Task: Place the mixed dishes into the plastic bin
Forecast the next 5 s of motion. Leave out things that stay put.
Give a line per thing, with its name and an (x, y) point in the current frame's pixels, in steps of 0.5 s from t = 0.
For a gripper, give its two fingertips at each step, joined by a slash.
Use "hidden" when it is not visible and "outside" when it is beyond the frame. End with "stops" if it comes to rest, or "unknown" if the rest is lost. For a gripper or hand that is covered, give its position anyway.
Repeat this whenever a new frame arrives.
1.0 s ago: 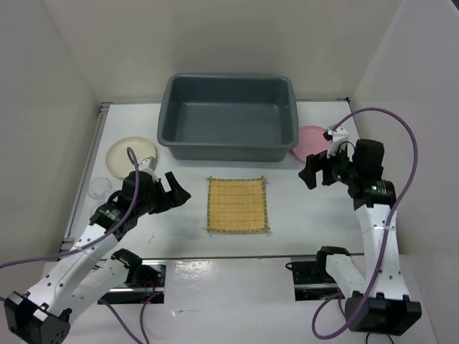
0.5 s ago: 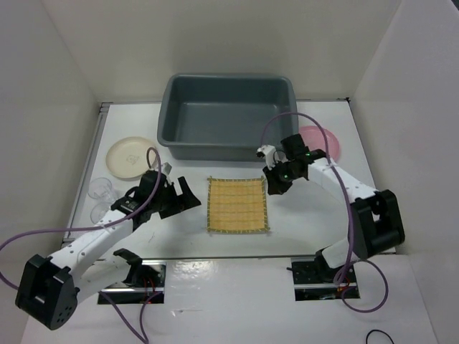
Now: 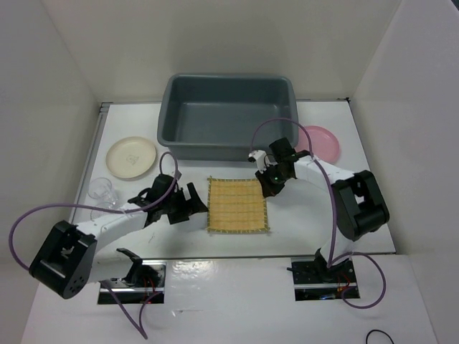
woven bamboo mat: (237, 206) (239, 207) (240, 201) (238, 157) (246, 97) (244, 121) (248, 126) stops
pink plate: (316, 145) (316, 145) (316, 145) (316, 145) (316, 145) (316, 145) (316, 145) (316, 145) (316, 145) (329, 126) (344, 102)
robot's left gripper: (189, 218)/(207, 210) (212, 211)/(227, 205) (228, 209)/(229, 209) (221, 163)/(222, 163) (232, 93)/(233, 92) (232, 125)/(233, 124) (227, 138)/(237, 125) (215, 97)/(236, 91) (224, 164)/(250, 170) (176, 192)/(203, 193) (161, 198)/(188, 199)
robot's right gripper: (264, 196)/(264, 196) (263, 198)/(263, 198) (271, 196)/(271, 196) (332, 158)/(333, 158) (347, 183)/(348, 183) (345, 184)/(345, 184) (343, 184)/(346, 183) (345, 181)/(350, 179) (344, 152)/(370, 150) (328, 155)/(346, 161) (332, 156)/(332, 156)

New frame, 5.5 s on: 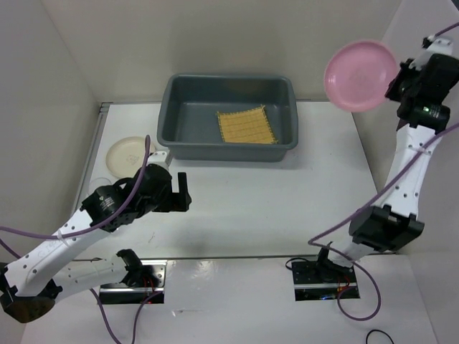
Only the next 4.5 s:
pink plate: (361, 76) (283, 78) (245, 118) (247, 129) stops
cream plate: (131, 157) (131, 157) (131, 157) (131, 157) (131, 157) (131, 157) (127, 144) (121, 125) (115, 105) (112, 95)
robot's left gripper: (163, 198)/(190, 199) (154, 193)/(181, 192) (152, 192)/(179, 189) (153, 192)/(181, 189) (141, 186)/(169, 179) (114, 145)/(134, 131) (100, 153)/(119, 139) (104, 175)/(119, 163) (110, 157)/(110, 157) (130, 87)/(130, 87)
robot's right gripper: (390, 84)/(390, 84) (311, 79)/(311, 79) (266, 105)/(266, 104) (260, 118)/(270, 114) (286, 108)/(306, 100) (318, 171)/(347, 163) (321, 173)/(351, 165) (321, 173)/(353, 165) stops

